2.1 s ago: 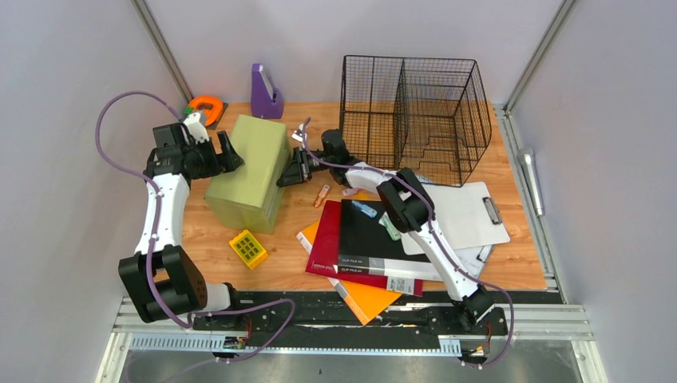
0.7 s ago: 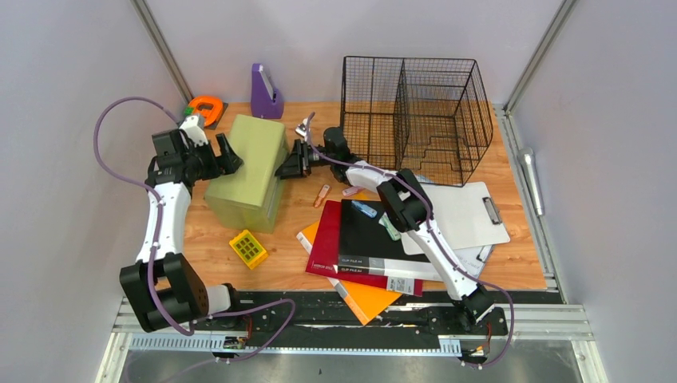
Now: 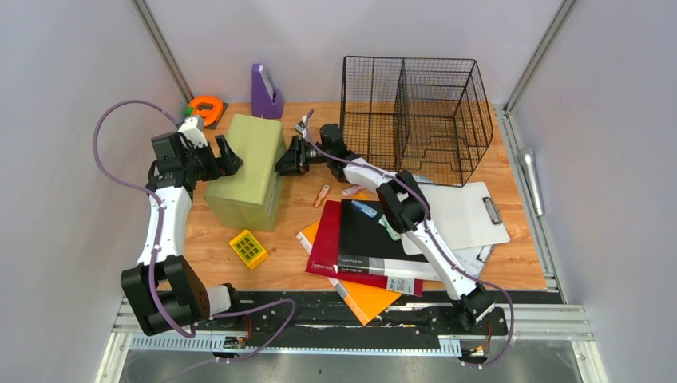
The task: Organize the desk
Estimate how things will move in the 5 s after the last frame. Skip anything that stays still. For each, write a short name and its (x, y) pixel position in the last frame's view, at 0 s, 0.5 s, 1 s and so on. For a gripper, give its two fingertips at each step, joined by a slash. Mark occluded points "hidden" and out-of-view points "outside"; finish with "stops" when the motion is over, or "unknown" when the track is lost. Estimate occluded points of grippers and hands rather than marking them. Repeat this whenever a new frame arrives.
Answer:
green drawer box: (245, 172) (245, 172) (245, 172) (245, 172) (245, 172) (245, 172) (245, 172) (243, 172) (240, 172) (226, 173) (219, 174)
robot's left gripper: (216, 168)/(241, 162) (216, 168)/(241, 162) (214, 169)/(239, 163) (211, 170)/(237, 163) (228, 147)/(259, 153) (252, 152)/(279, 168) (246, 152)/(271, 169) (245, 152)/(271, 169) (245, 153)/(269, 171) (217, 158)/(241, 178) (212, 163)/(238, 181)
robot's right gripper: (274, 170)/(278, 174) (274, 171)/(276, 173) (275, 171)/(276, 173) (276, 172)/(277, 173) (276, 172)/(278, 174) (276, 172)/(278, 174) (277, 172)/(279, 174) (279, 172)/(281, 173) (286, 173)/(288, 175) (293, 181)/(293, 181) (293, 185)/(299, 185)

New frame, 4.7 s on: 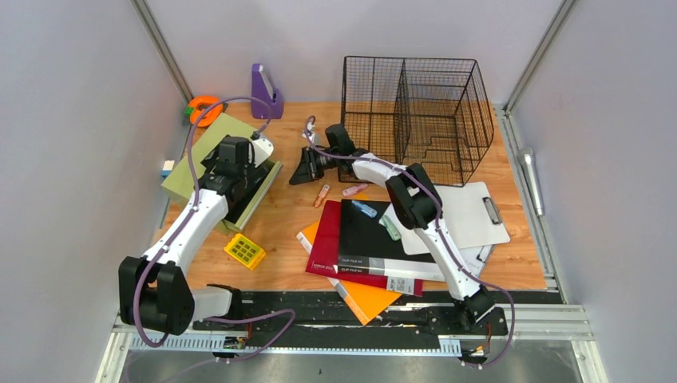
robot's left gripper: (211, 160)/(235, 179) (217, 159)/(244, 176) (225, 148)/(256, 162) (229, 146)/(260, 159) (230, 147)/(261, 159) (230, 147)/(261, 159) (199, 124)/(235, 127) (189, 127)/(225, 126) (189, 130)/(225, 129) (190, 132)/(225, 131) (197, 136)/(231, 136)
robot's right gripper: (293, 181)/(294, 182) (293, 187)/(300, 185) (303, 198)/(309, 186) (361, 213)/(368, 199) (368, 215)/(373, 204) (363, 212)/(366, 207) (294, 183)/(296, 175) (273, 180)/(272, 172) (266, 184)/(263, 177) (263, 183)/(256, 167) (295, 190)/(291, 170)

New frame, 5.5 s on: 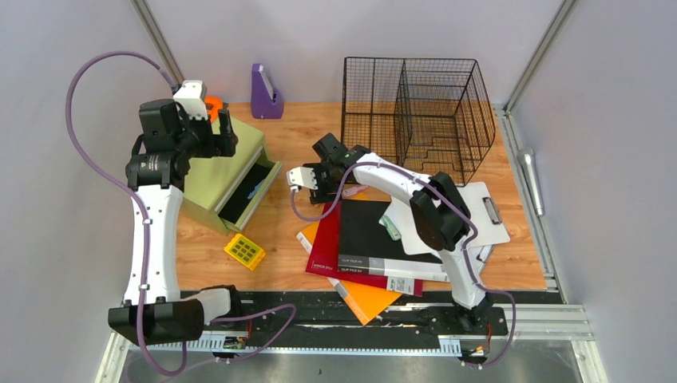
robot's left gripper: (201, 137)/(235, 138) (203, 139)/(236, 139) (204, 141)/(237, 141) (203, 142)/(236, 143) (200, 142)/(234, 144) (200, 142)/(234, 144) (190, 146)/(224, 147) (178, 148)/(209, 145) (190, 154)/(217, 149) (197, 153)/(222, 149) (208, 157)/(230, 152)
robot's right gripper: (327, 200)/(322, 180) (323, 202)/(318, 184) (322, 201)/(318, 192) (311, 193)/(311, 192) (305, 200)/(304, 199) (312, 205)/(309, 199) (312, 203)/(310, 200) (296, 189)/(296, 185) (282, 182)/(281, 178) (269, 179)/(268, 175) (271, 188)/(268, 185)

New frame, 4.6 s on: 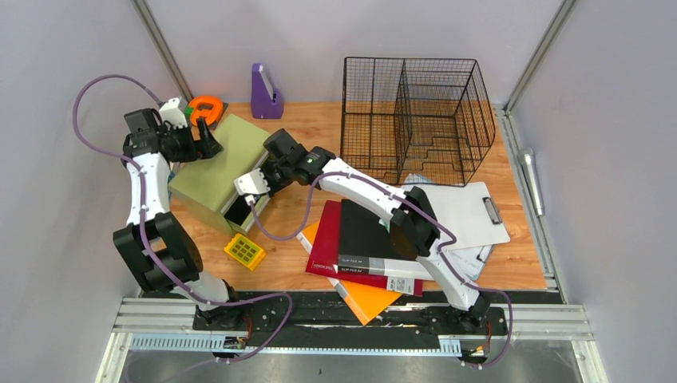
mint green highlighter: hidden hidden hidden (390, 227) (390, 227) (390, 227) (386, 224) (360, 200) hidden hidden hidden
robot's right gripper: (268, 180)/(266, 176) (272, 190)/(270, 187) (276, 192)/(266, 177) (311, 177)/(308, 160) (367, 219)/(373, 205) (382, 237)/(390, 223) (389, 234)/(392, 228) (348, 203)/(351, 197) (294, 197)/(292, 189) (277, 191)/(270, 182) (288, 180)/(281, 162)

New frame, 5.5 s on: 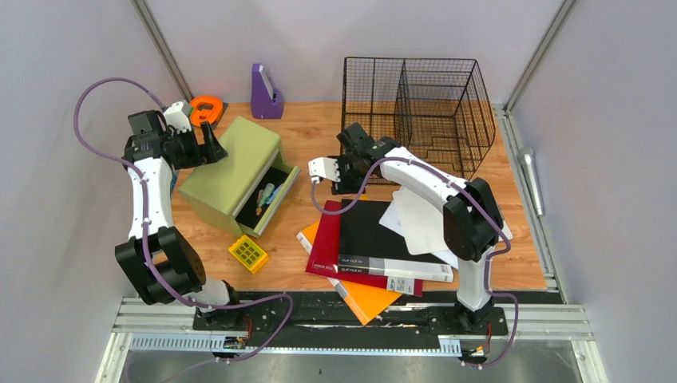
robot's right gripper: (349, 191)/(347, 174) (355, 201)/(352, 187) (351, 198)/(348, 185) (351, 195)/(348, 187) (349, 195)/(346, 189) (317, 190)/(317, 190) (330, 194)/(325, 185) (342, 192)/(338, 184) (346, 198)/(341, 189) (346, 196)/(342, 191) (339, 192)/(336, 186)

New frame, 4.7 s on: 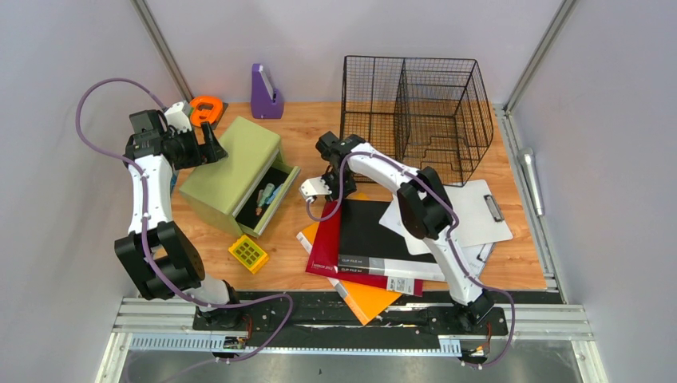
blue highlighter: (274, 195) (274, 195) hidden hidden hidden hidden (271, 194) (256, 191) hidden hidden hidden
robot's left gripper: (202, 160)/(227, 154) (202, 160)/(227, 154) (202, 160)/(227, 154) (202, 160)/(227, 154) (202, 160)/(227, 154) (203, 160)/(228, 154) (204, 159)/(228, 153) (205, 157)/(230, 152) (203, 156)/(228, 151) (198, 142)/(225, 139) (255, 130)/(281, 149)
robot's right gripper: (346, 196)/(342, 191) (333, 191)/(330, 185) (296, 185)/(292, 179) (275, 179)/(269, 171) (278, 182)/(269, 168) (294, 190)/(292, 179) (290, 189)/(291, 183) (274, 187)/(277, 180) (268, 185)/(273, 176) (296, 180)/(306, 163) (326, 171)/(336, 148)

